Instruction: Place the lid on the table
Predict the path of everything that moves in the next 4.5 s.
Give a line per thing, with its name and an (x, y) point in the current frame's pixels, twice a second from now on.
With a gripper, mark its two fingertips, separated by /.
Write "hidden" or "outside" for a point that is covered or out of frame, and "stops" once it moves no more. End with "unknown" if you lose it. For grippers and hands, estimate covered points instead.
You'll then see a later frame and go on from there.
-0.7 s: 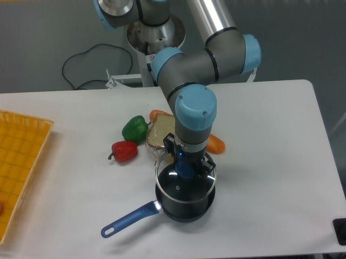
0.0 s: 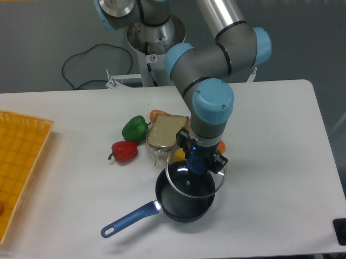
glass lid with blue knob: (195, 173) (214, 168) (233, 162) (244, 160) (250, 165) (254, 172) (256, 175) (254, 177) stops
gripper: (203, 169)/(190, 159) (225, 165)/(212, 155) (243, 160)/(229, 150) (257, 156)/(243, 148) (260, 163)/(246, 154) (266, 171)/(252, 162) (265, 174)/(252, 165) (264, 175)/(251, 166) (263, 176)/(249, 167) (267, 180)/(245, 165)

